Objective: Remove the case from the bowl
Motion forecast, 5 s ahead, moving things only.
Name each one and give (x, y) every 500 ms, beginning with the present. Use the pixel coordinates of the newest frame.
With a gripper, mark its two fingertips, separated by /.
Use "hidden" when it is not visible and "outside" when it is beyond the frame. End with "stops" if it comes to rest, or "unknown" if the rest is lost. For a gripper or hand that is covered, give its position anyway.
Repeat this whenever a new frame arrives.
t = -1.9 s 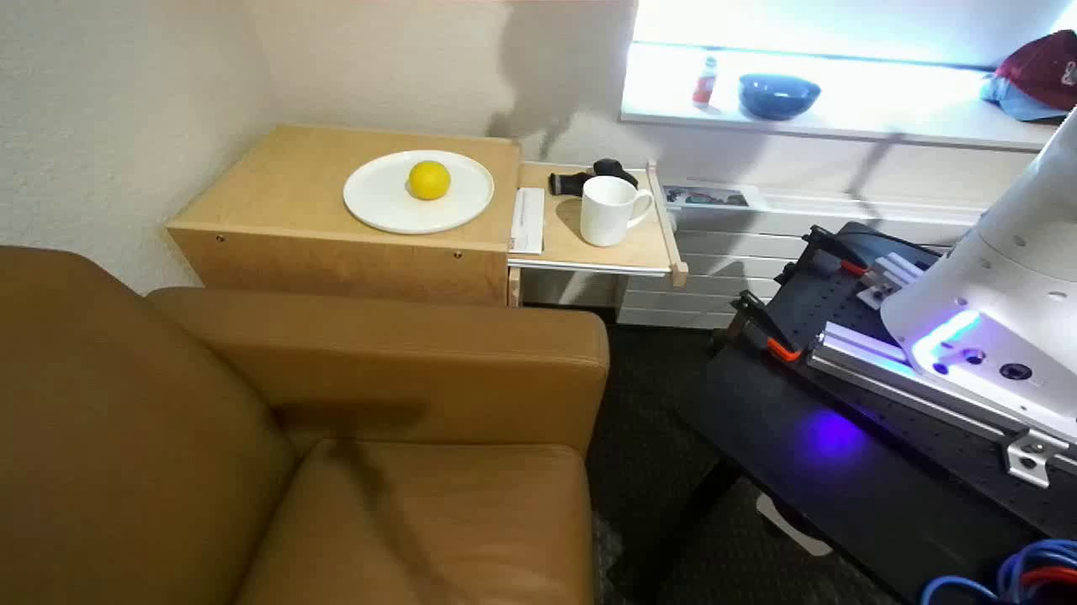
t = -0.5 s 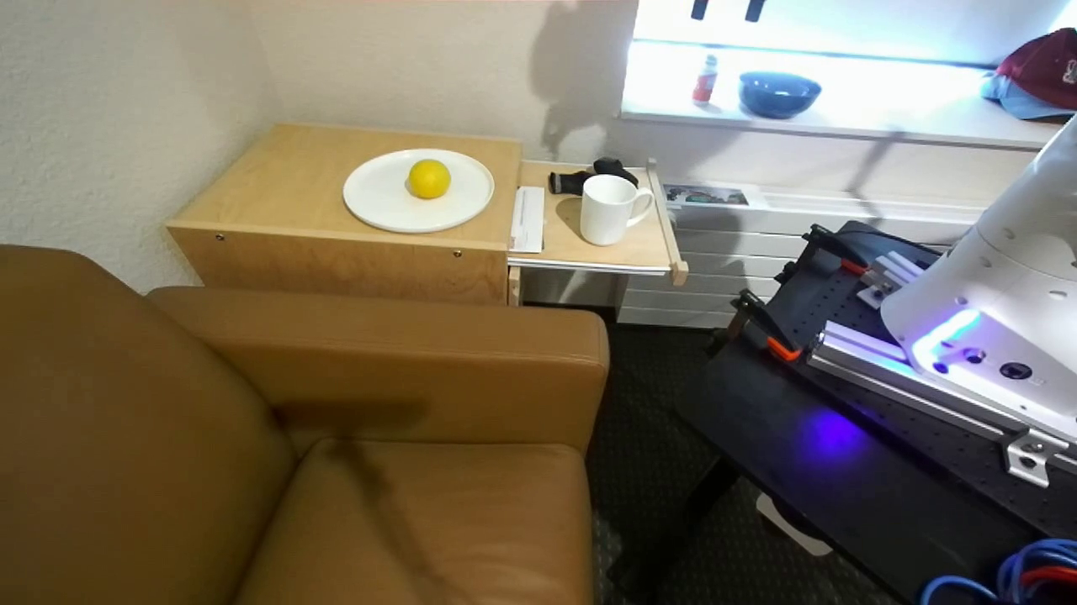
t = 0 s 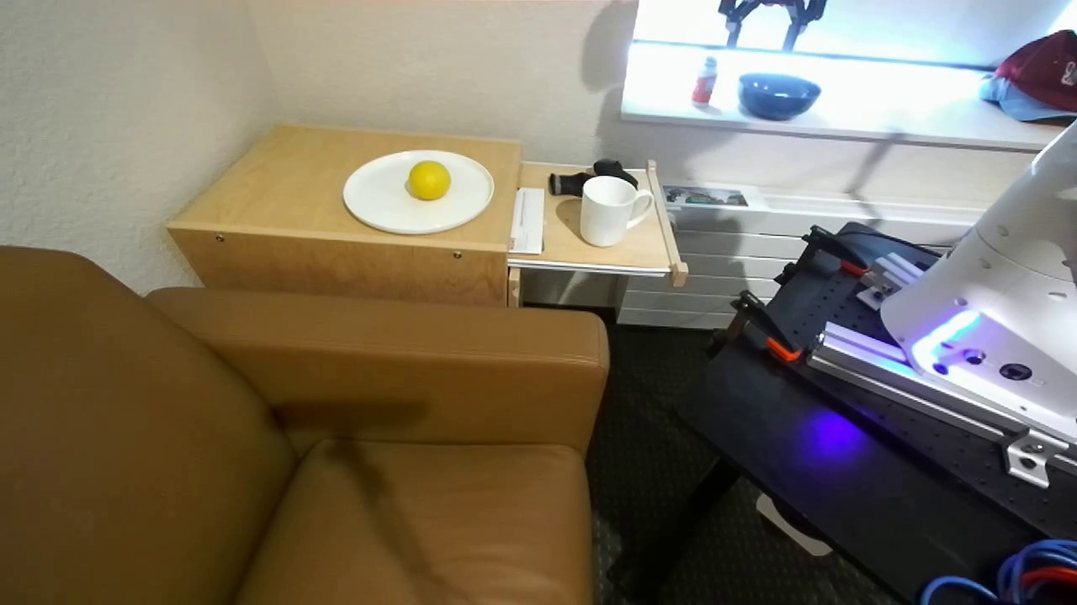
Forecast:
small white case: (786, 94) (786, 94) (786, 94) (786, 94) (786, 94) (786, 94) (786, 94) (786, 94) (786, 94) (786, 93) (786, 71)
gripper: (782, 51)/(732, 51) (824, 59)/(772, 54) (851, 54)/(803, 43) (826, 66)/(785, 54) (801, 79)/(776, 63) (799, 83)/(779, 67) (792, 98)/(780, 82) (784, 107)/(780, 90) (782, 112)/(779, 97) (780, 111)/(778, 99) (787, 80)/(782, 66)

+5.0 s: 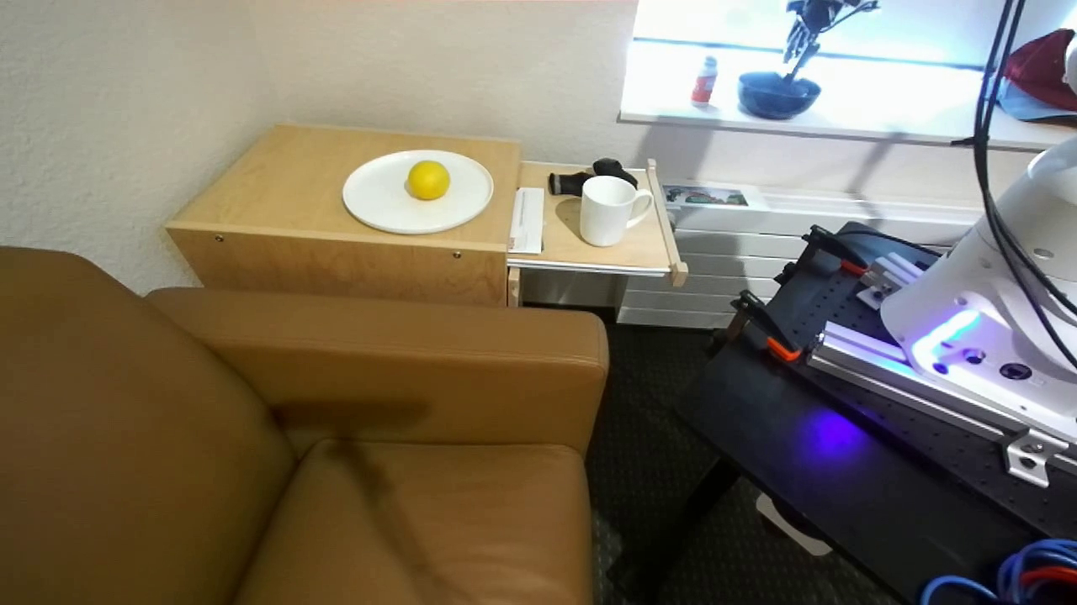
small white case: (786, 71) (779, 9) (760, 5) (732, 5) (689, 25) (685, 49) (684, 66) (681, 74) (678, 83) (675, 92) (673, 101)
gripper: (787, 80)/(782, 66) (782, 8)/outside outside (734, 13)/outside (692, 49)/(674, 30) (693, 62)/(676, 44) (692, 74)/(681, 56) (690, 77)/(680, 59) (686, 95)/(676, 77) (679, 103)/(669, 87) (676, 112)/(666, 97)

